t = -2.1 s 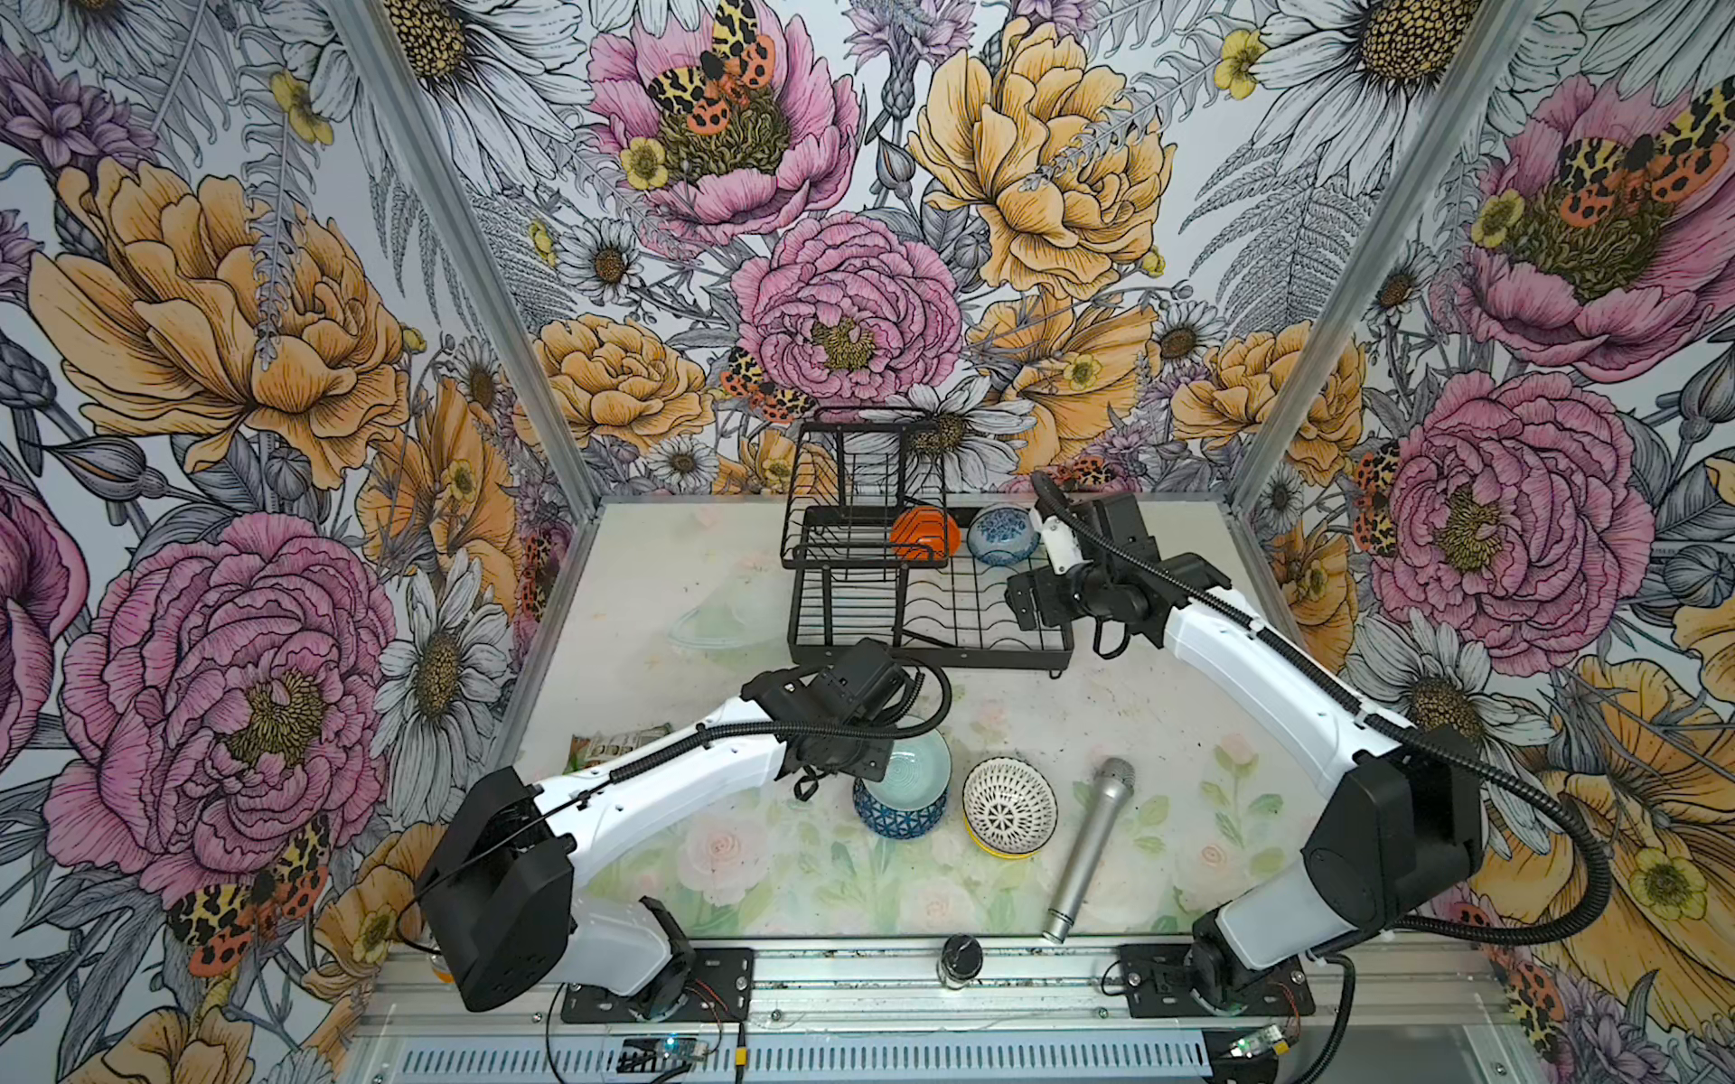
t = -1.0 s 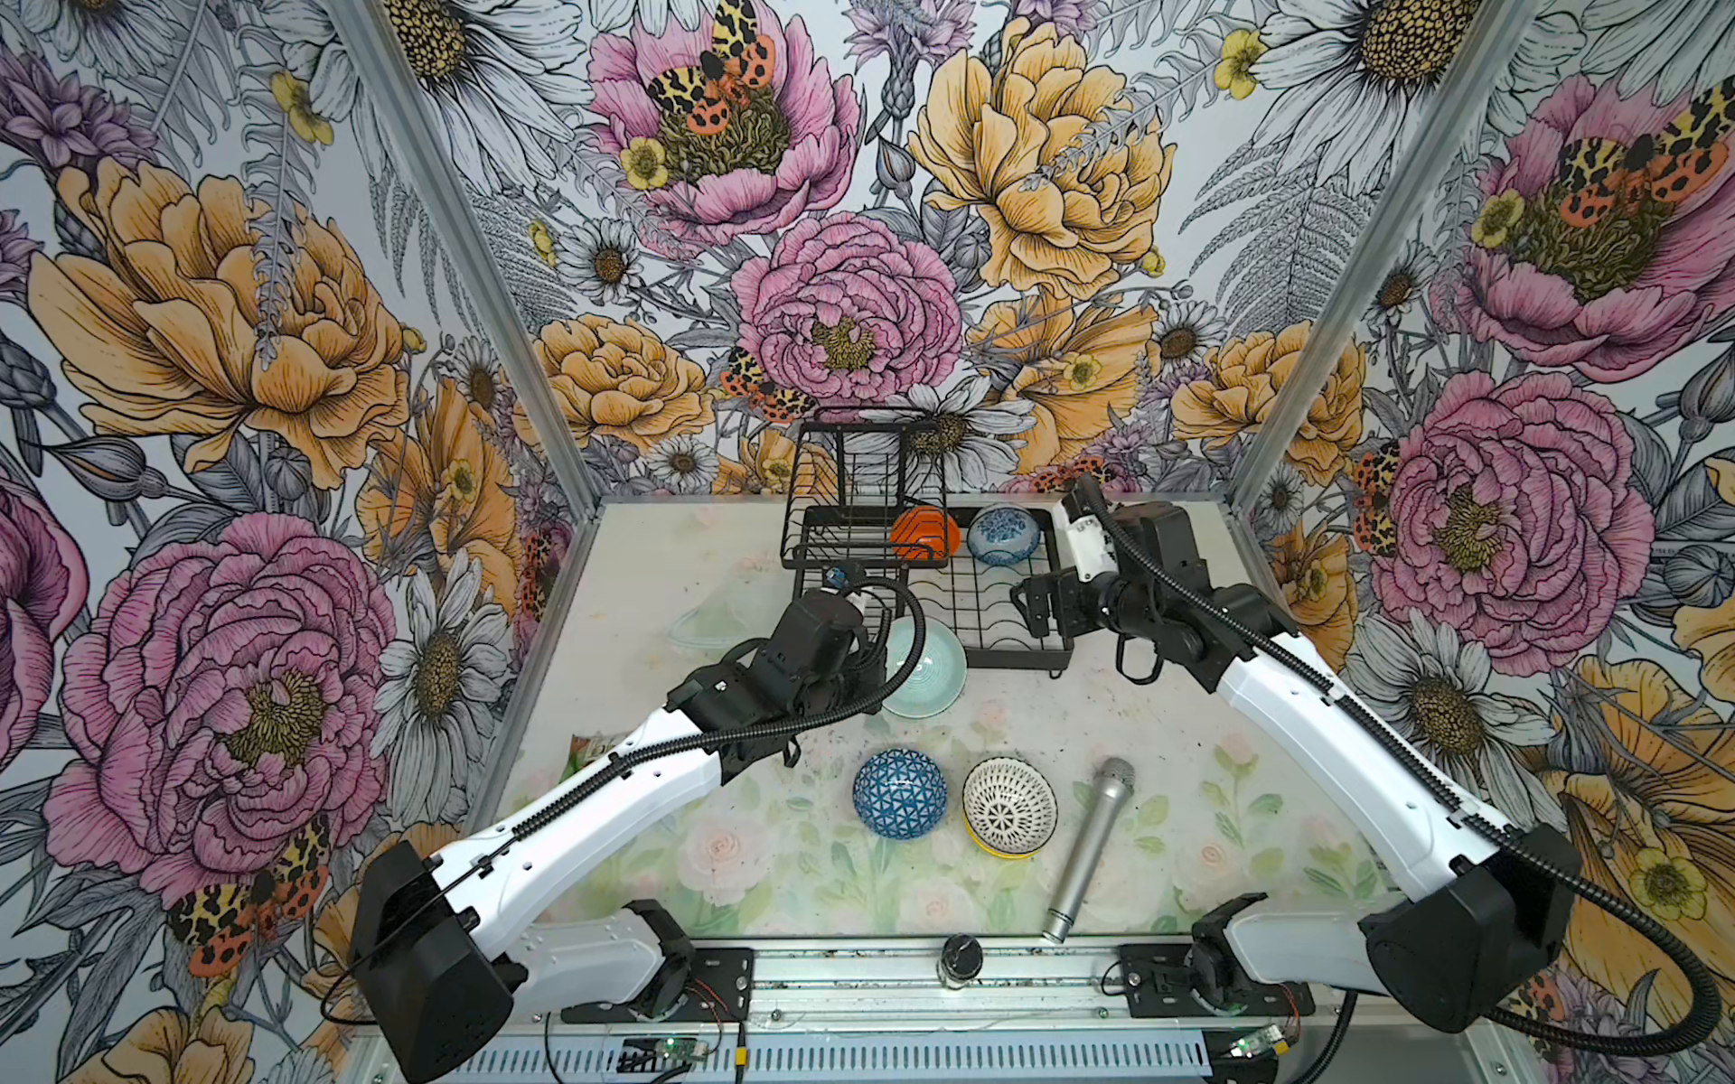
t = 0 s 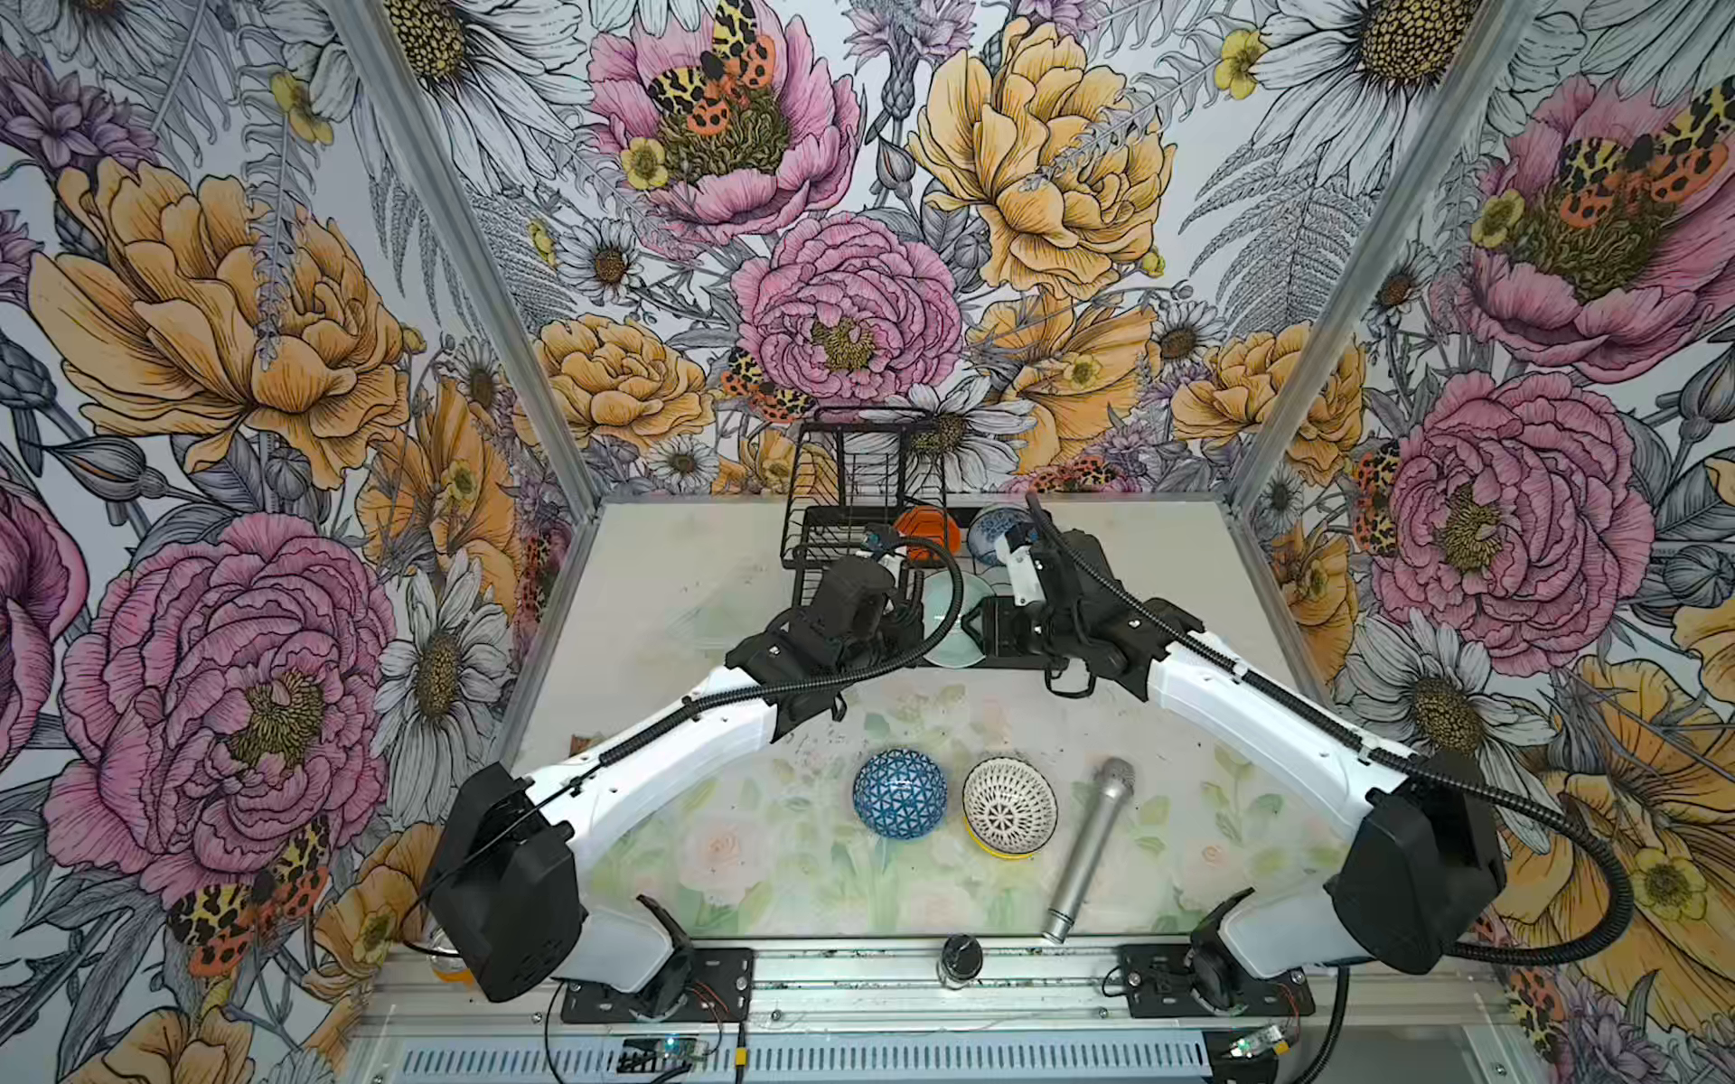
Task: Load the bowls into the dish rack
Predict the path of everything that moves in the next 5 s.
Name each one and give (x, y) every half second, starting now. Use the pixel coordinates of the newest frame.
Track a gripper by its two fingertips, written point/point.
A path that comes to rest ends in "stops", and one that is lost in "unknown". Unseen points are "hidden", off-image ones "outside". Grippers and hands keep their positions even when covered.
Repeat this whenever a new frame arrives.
pale green bowl: (949, 621) (962, 613) (1003, 593) (1003, 580) (987, 575) (960, 575) (948, 570) (936, 564) stops
robot's left gripper: (913, 607)/(917, 608) (905, 607)/(931, 612) (843, 598)/(912, 624) stops
robot's right gripper: (965, 621)/(994, 620) (976, 613)/(987, 613) (1029, 573)/(1040, 568) (1037, 563)/(1045, 555) (1030, 546)/(1036, 538) (994, 543)/(999, 535) (972, 540)/(977, 532) (958, 537)/(964, 529) (942, 534)/(947, 526) stops

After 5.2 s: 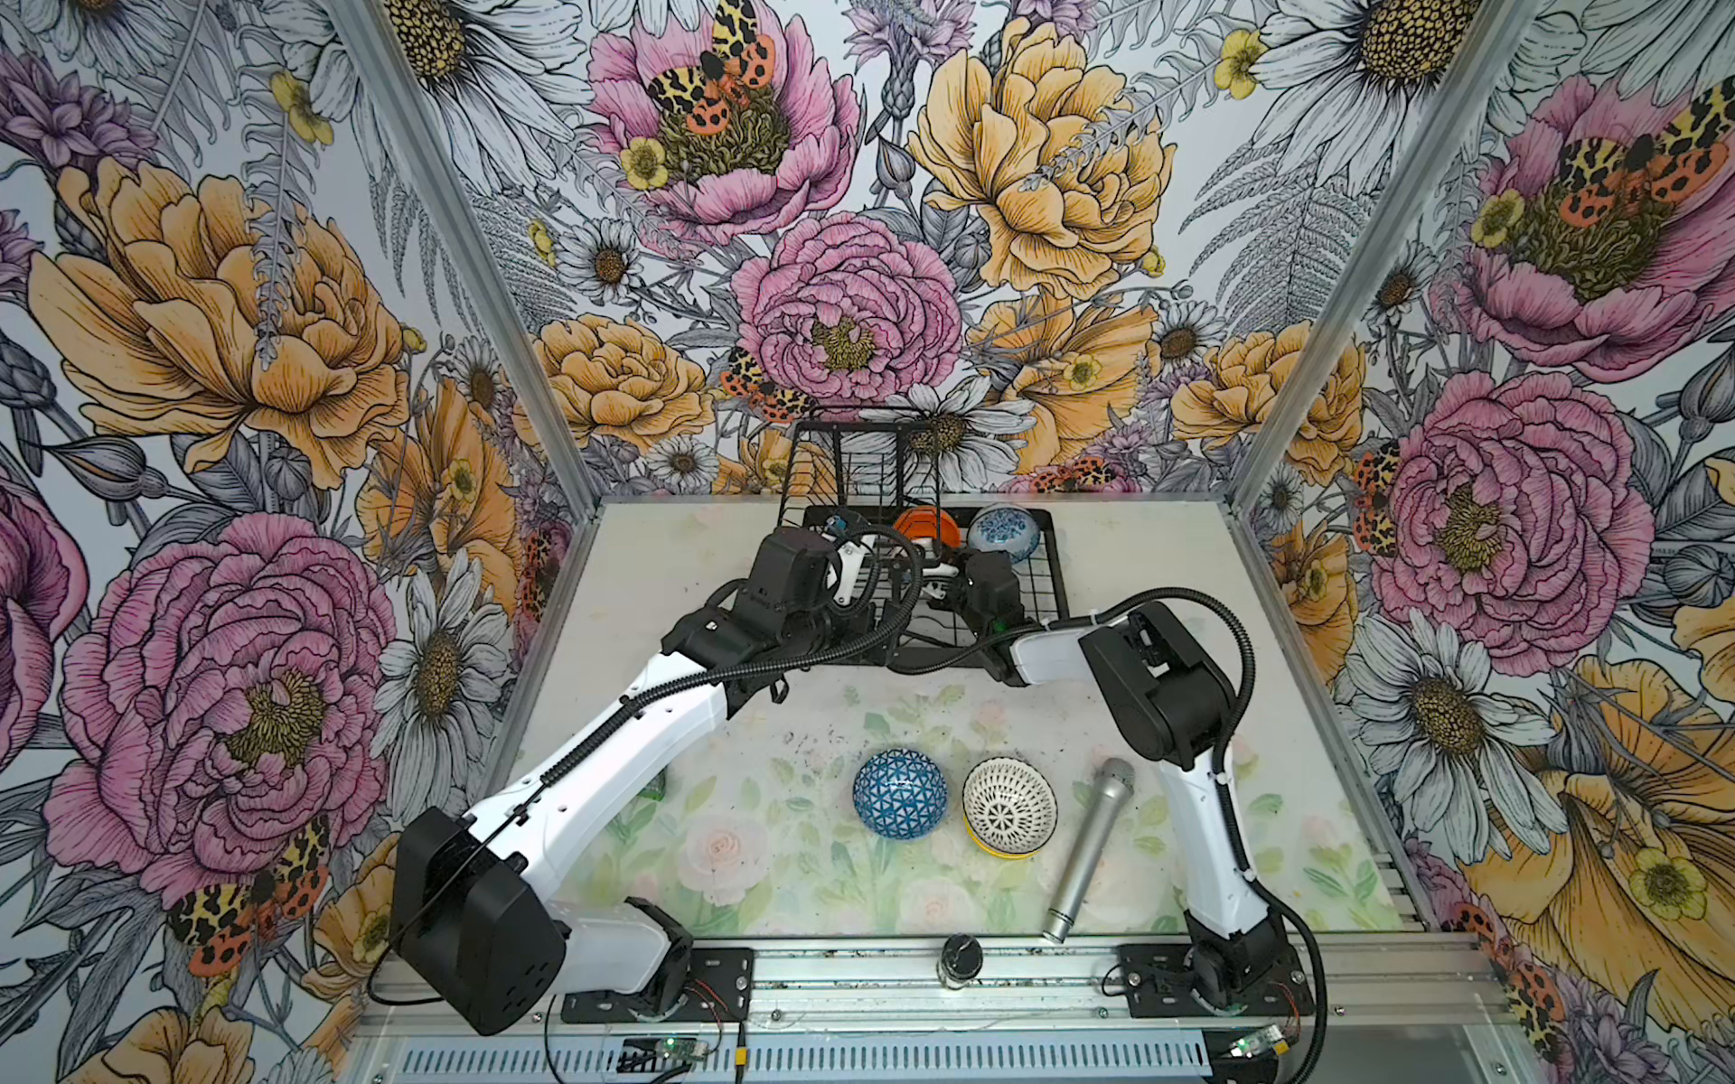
robot's left gripper: (842, 595)/(908, 619) (839, 604)/(905, 627) (838, 605)/(904, 628) (835, 608)/(901, 630) (835, 609)/(901, 631) (832, 616)/(898, 639) (822, 630)/(888, 650) (807, 676)/(873, 690) (823, 749)/(888, 762) (826, 785)/(887, 794) (842, 786)/(886, 792)
robot's right gripper: (934, 548)/(939, 540) (934, 547)/(938, 539) (932, 562)/(946, 534) (934, 572)/(959, 519) (955, 574)/(983, 521) (972, 584)/(1007, 531) (996, 572)/(1053, 527) (1002, 599)/(1065, 566) stops

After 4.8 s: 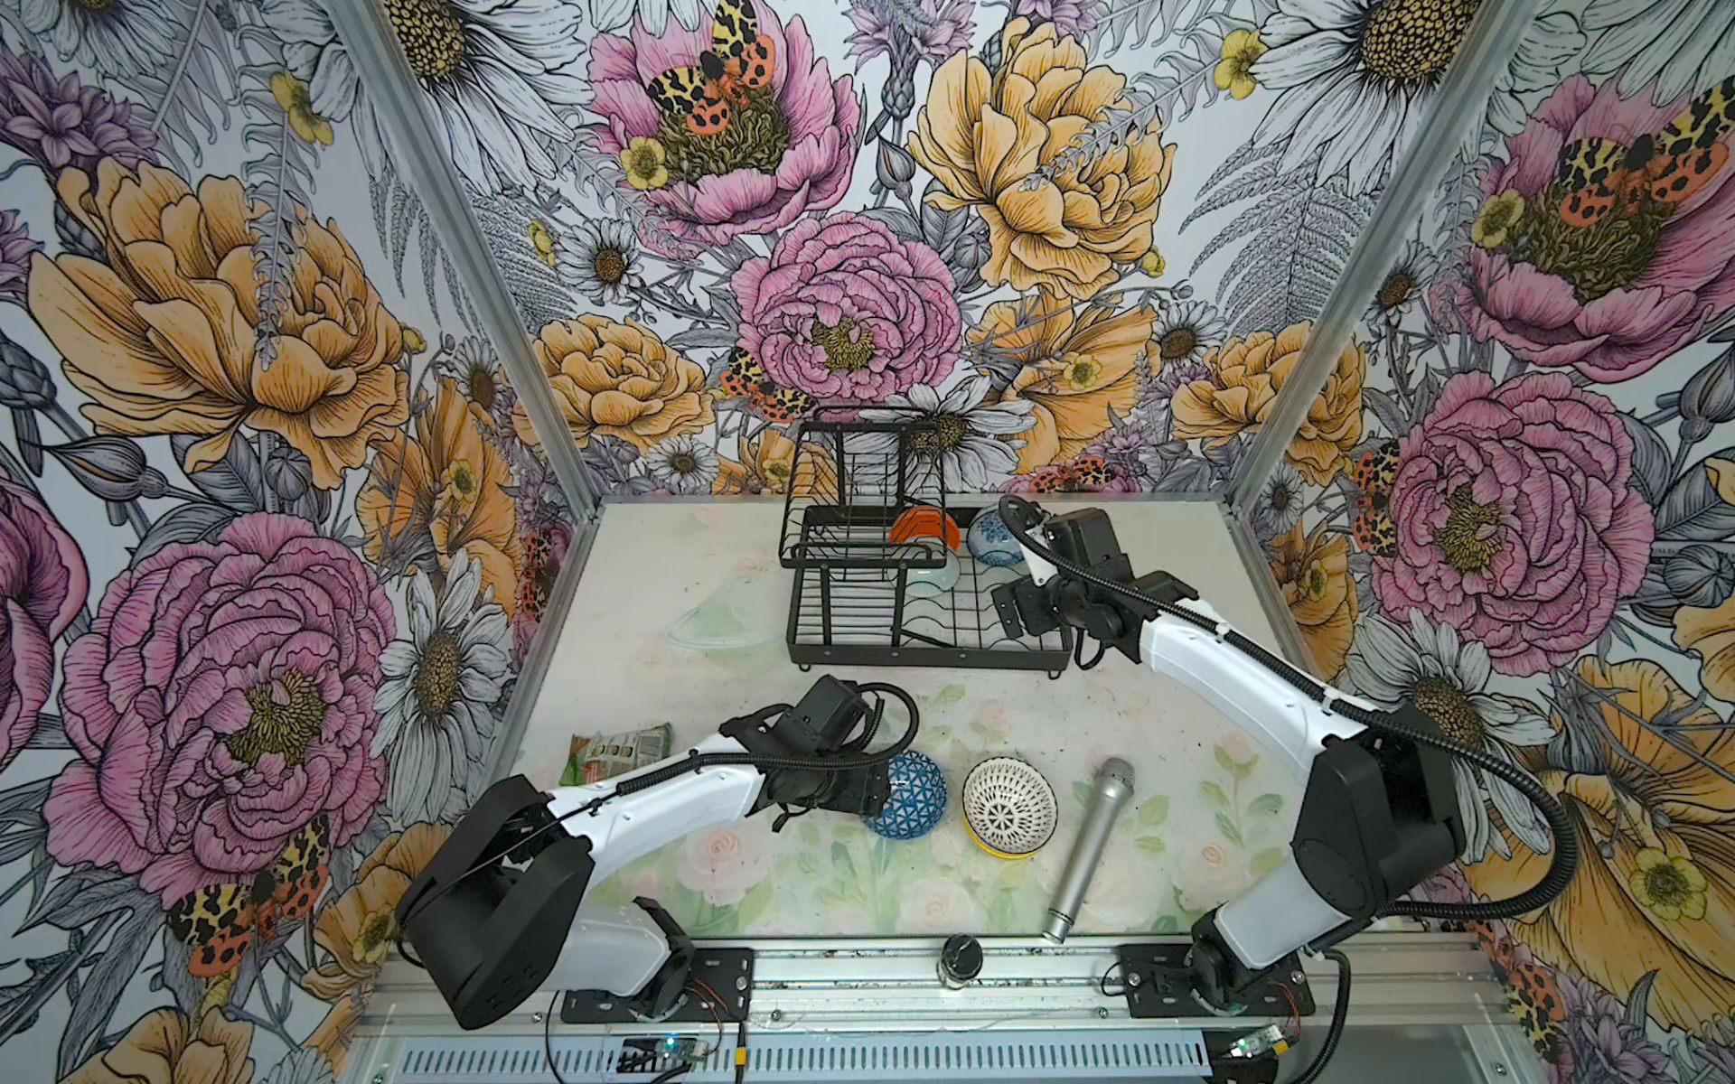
dark blue patterned bowl: (900, 794) (900, 794) (893, 795) (902, 736) (931, 681) (940, 661) (944, 644) (948, 634) (961, 631) (989, 611) (1015, 573)
robot's left gripper: (833, 786)/(888, 794) (854, 793)/(879, 796) (855, 789)/(859, 790) (868, 721)/(872, 721) (898, 666)/(902, 666) (909, 646)/(913, 647) (916, 631)/(920, 632) (917, 616)/(920, 617) (908, 618)/(928, 623) (866, 628)/(932, 657) (854, 627)/(920, 656)
robot's right gripper: (998, 602)/(1062, 575) (999, 603)/(1062, 576) (998, 609)/(1060, 582) (997, 613)/(1059, 588) (991, 634)/(1051, 613) (988, 631)/(1048, 612) (958, 634)/(1005, 622) (967, 632)/(982, 631) (975, 628)/(983, 628) (1018, 606)/(1025, 604) (1056, 541)/(1062, 536)

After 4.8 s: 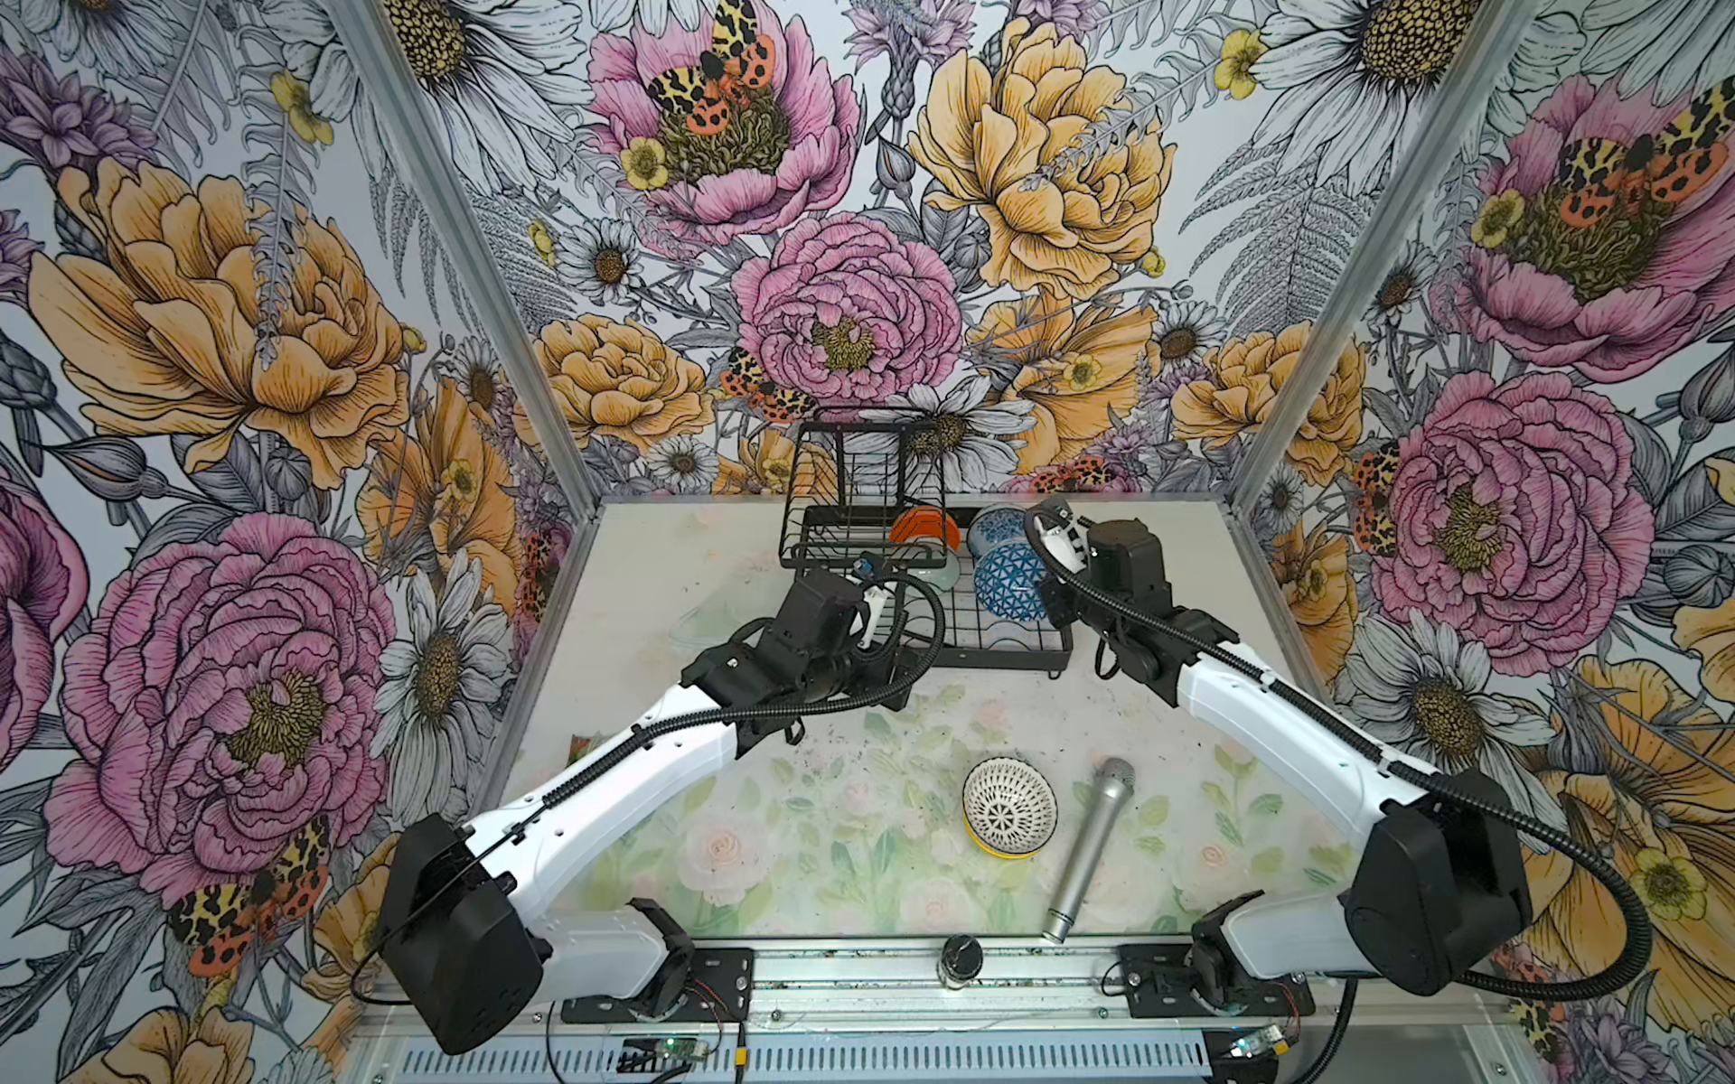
robot's right gripper: (1046, 559)/(1053, 555) (1055, 530)/(1061, 525) (1042, 519)/(1047, 514) (1026, 530)/(1028, 525) (1021, 533)/(1023, 528) (1019, 537)/(1021, 532) (1018, 539)/(1020, 534) (1017, 540)/(1018, 535) (1016, 547)/(1020, 537) (1014, 560)/(1024, 532) (1016, 562)/(1040, 512)

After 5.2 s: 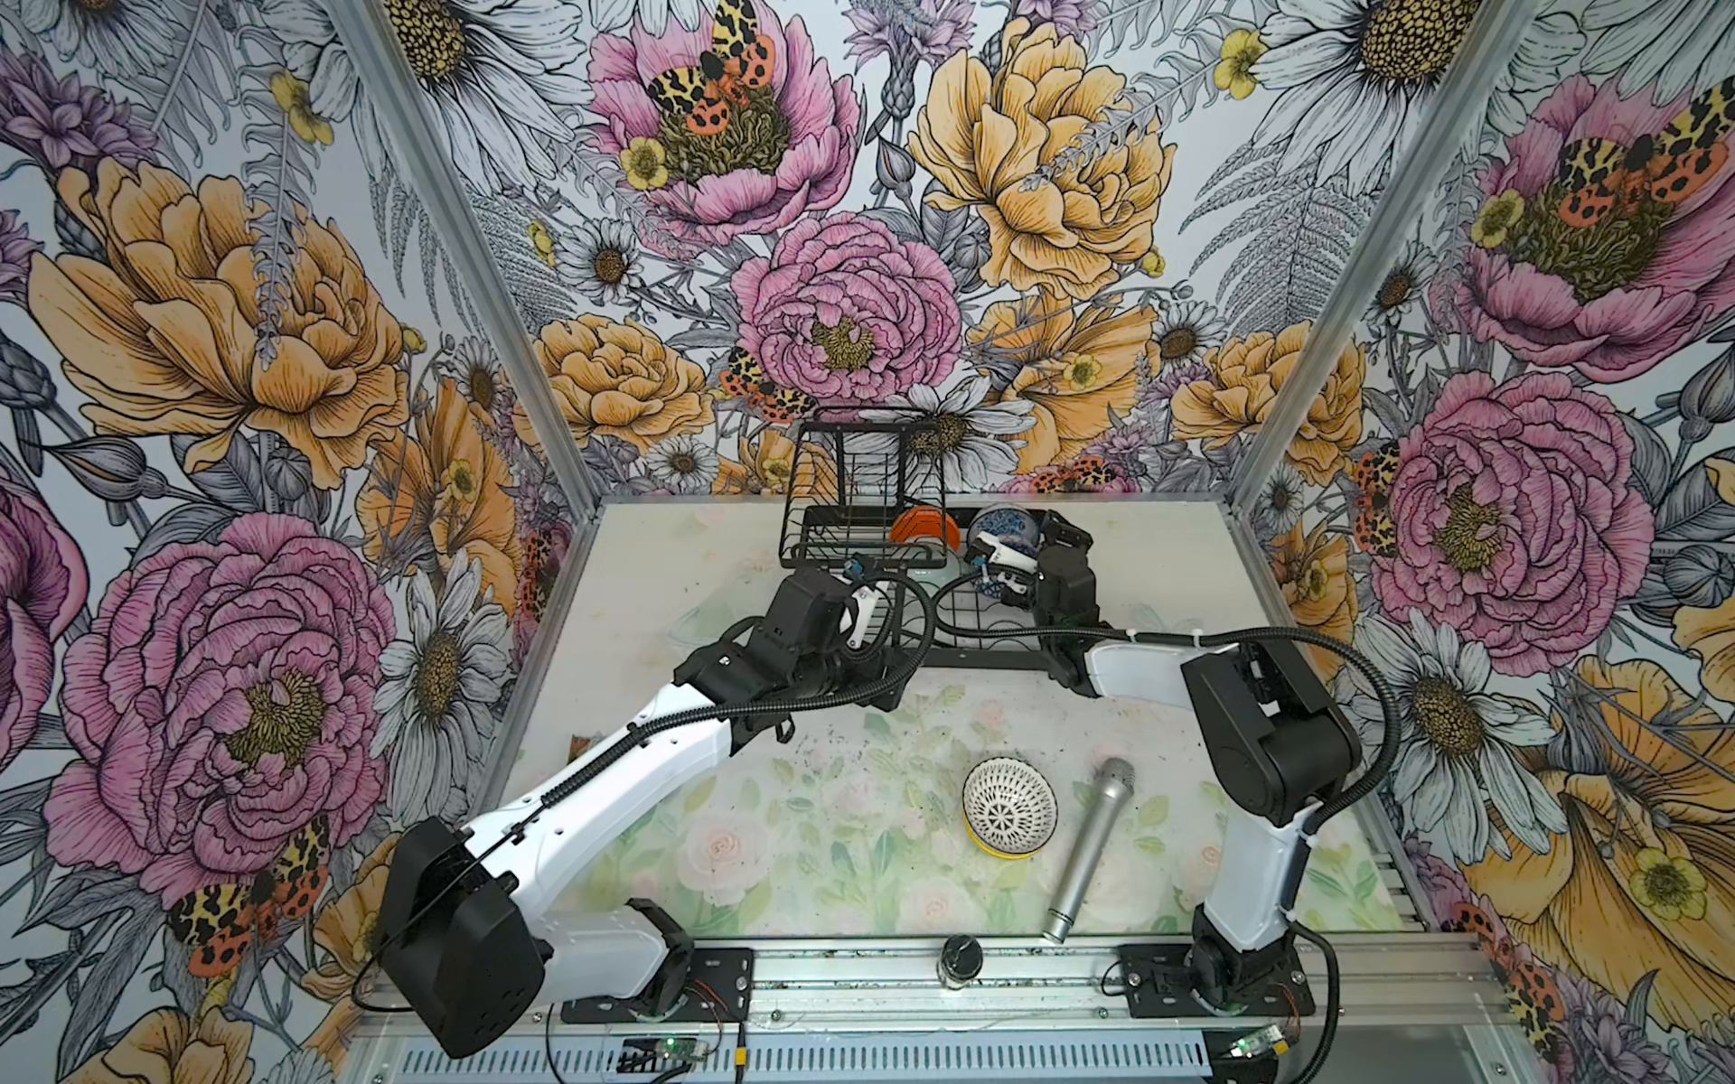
robot's left gripper: (851, 637)/(915, 665) (853, 644)/(917, 673) (862, 664)/(927, 695) (854, 687)/(919, 716) (862, 720)/(927, 750) (922, 753)/(983, 787) (947, 768)/(991, 791) (960, 774)/(984, 787) (975, 772)/(976, 774) (976, 764)/(978, 765) (966, 758)/(986, 774)
robot's right gripper: (1022, 563)/(1053, 514) (1018, 573)/(1083, 534) (1028, 587)/(1101, 560) (1012, 604)/(1082, 577) (1014, 617)/(1083, 591) stops

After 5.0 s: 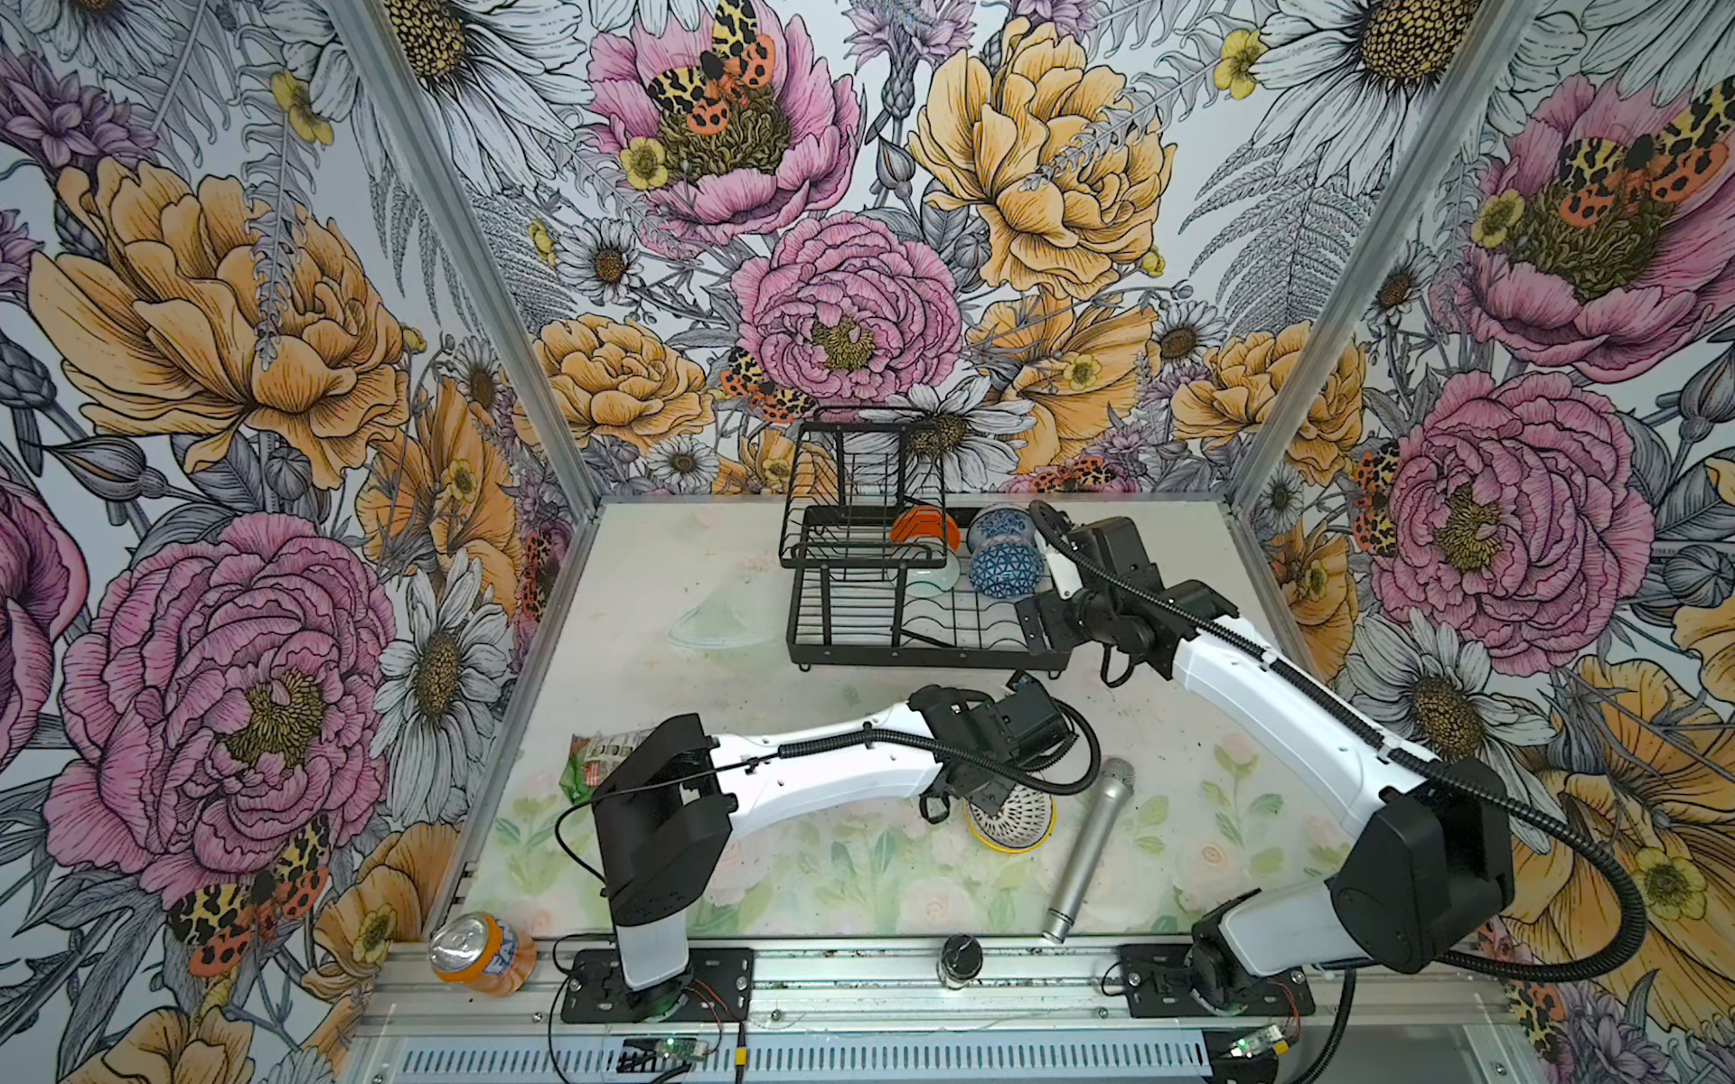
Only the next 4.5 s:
white lattice-patterned bowl: (1009, 802) (1009, 803) (1007, 802) (993, 781) (959, 728) (921, 668) (917, 640) stops
robot's left gripper: (966, 758)/(986, 774) (970, 772)/(984, 783) (973, 773)/(976, 775) (960, 745)/(964, 748) (903, 701)/(907, 703) (874, 654)/(878, 655) (873, 627)/(877, 628) (882, 630)/(886, 631) stops
robot's right gripper: (1022, 618)/(1089, 592) (1022, 619)/(1090, 593) (1022, 618)/(1090, 593) (1028, 612)/(1096, 587) (1034, 600)/(1105, 577) (1006, 607)/(1073, 589) (964, 613)/(1026, 599) (933, 632)/(988, 622) (941, 633)/(968, 630) (945, 635)/(959, 634)

